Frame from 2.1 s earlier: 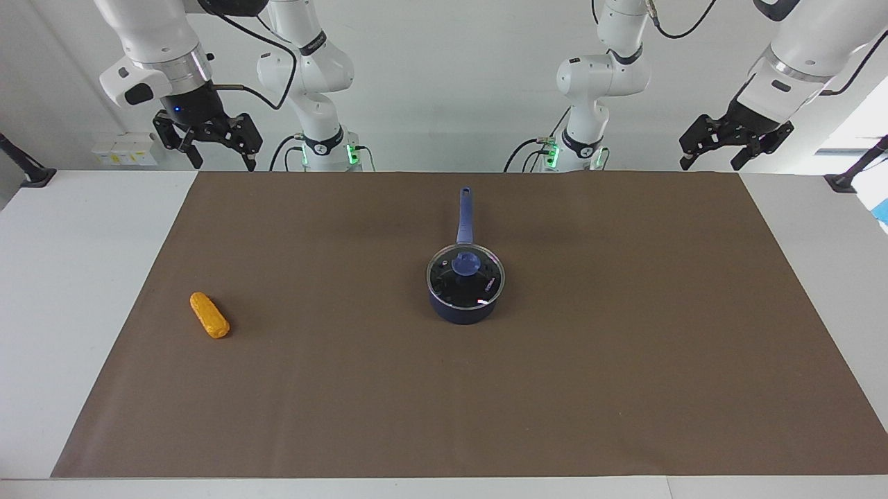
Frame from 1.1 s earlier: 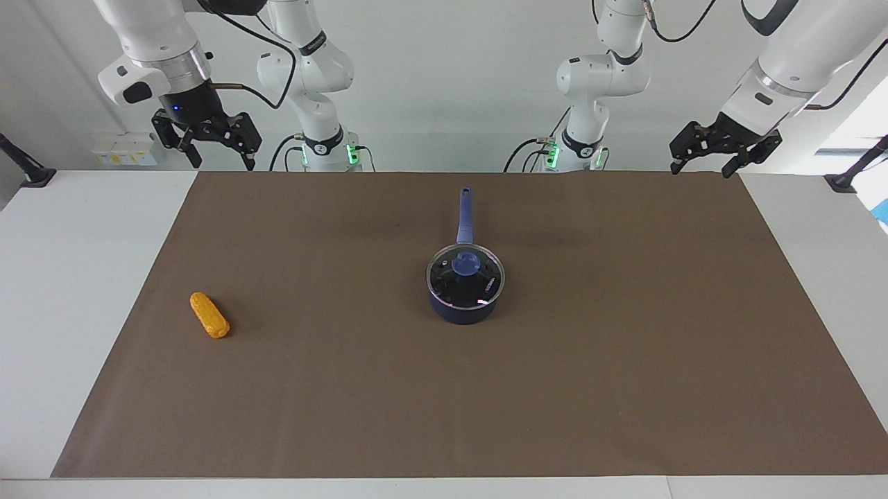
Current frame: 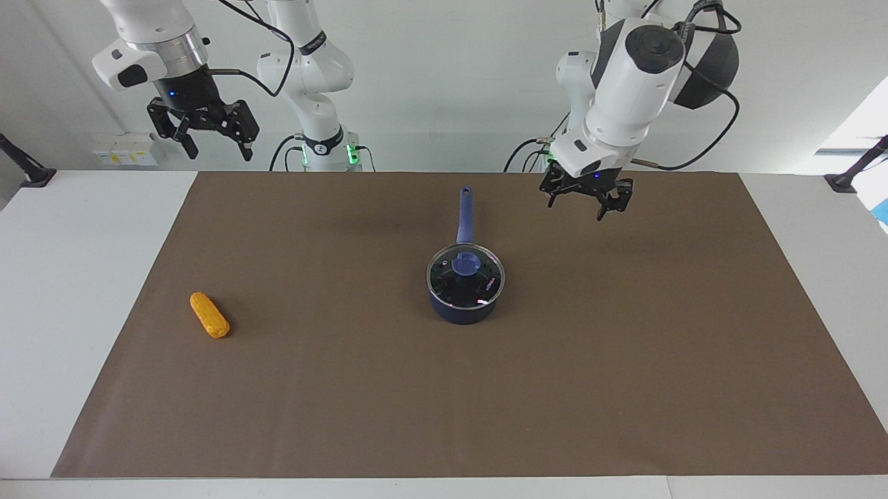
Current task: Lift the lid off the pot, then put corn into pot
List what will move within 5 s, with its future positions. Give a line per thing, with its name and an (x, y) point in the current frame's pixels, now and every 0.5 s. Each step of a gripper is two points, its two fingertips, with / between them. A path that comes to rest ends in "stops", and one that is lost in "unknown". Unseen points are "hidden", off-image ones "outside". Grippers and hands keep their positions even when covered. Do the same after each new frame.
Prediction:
yellow corn cob: (209, 315) (209, 315) (209, 315) (209, 315) (210, 315) (210, 319) (190, 304) (194, 279) (264, 272) (354, 261) (422, 262)
glass lid with blue knob: (465, 274) (465, 274) (465, 274) (465, 274) (465, 276) (466, 276) (478, 273) (518, 269) (582, 277) (643, 285) (657, 293)
robot's left gripper: (551, 206)/(596, 217) (472, 234)/(513, 242) (448, 254)/(488, 261) (447, 263)/(488, 268) (449, 269)/(489, 275) (452, 271)/(487, 276) (460, 270)/(486, 273) (504, 261)/(530, 263) (570, 271)/(597, 276) (639, 277)/(666, 285) (653, 292)/(678, 300)
robot's right gripper: (196, 156)/(247, 158) (193, 222)/(241, 216) (186, 296)/(229, 277) (180, 325)/(218, 302) (188, 327)/(220, 307) (204, 321)/(219, 313) (186, 304)/(204, 297) (182, 276)/(201, 270) (257, 271)/(276, 267) (345, 258)/(363, 257) (418, 258)/(435, 258)

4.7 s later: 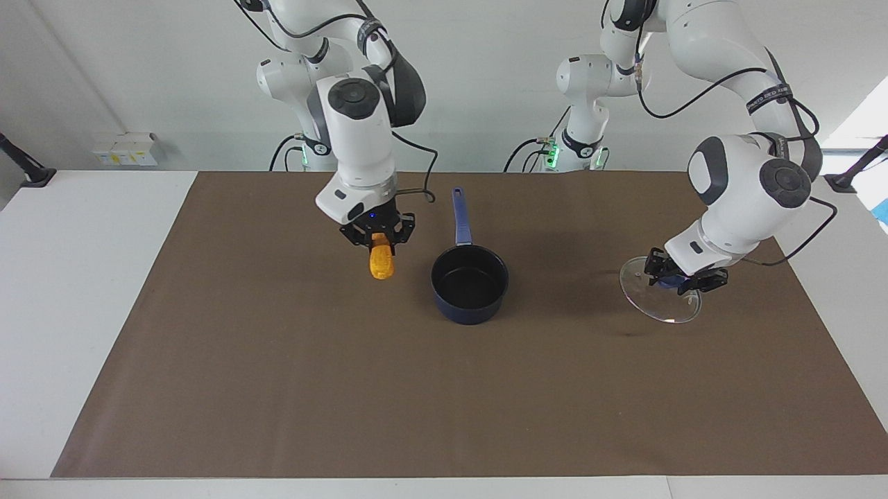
yellow corn cob: (382, 255) (447, 267) (475, 277) (470, 280) stops
robot's left gripper: (653, 283)/(679, 292) (649, 294)/(673, 302) (645, 293)/(681, 304) (658, 299)/(701, 304) (687, 263)/(734, 264) (694, 223)/(742, 222) (698, 203)/(746, 201) (698, 196)/(745, 194) stops
robot's right gripper: (375, 254)/(392, 253) (445, 264)/(462, 264) (466, 275)/(482, 275) (463, 276)/(478, 276) (459, 280)/(474, 280) (460, 281)/(475, 281) (452, 280)/(480, 281) (437, 271)/(478, 272) (360, 254)/(405, 256) (265, 214)/(314, 217) (228, 178)/(277, 180)

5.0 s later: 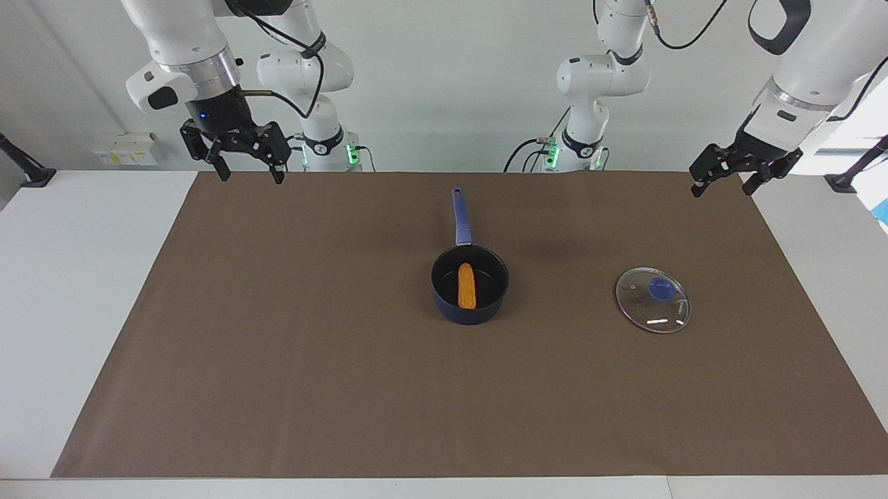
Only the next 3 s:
robot's right gripper: (229, 178)/(279, 181) (196, 178)/(245, 181) (189, 178)/(238, 181) (190, 174)/(239, 175) stops

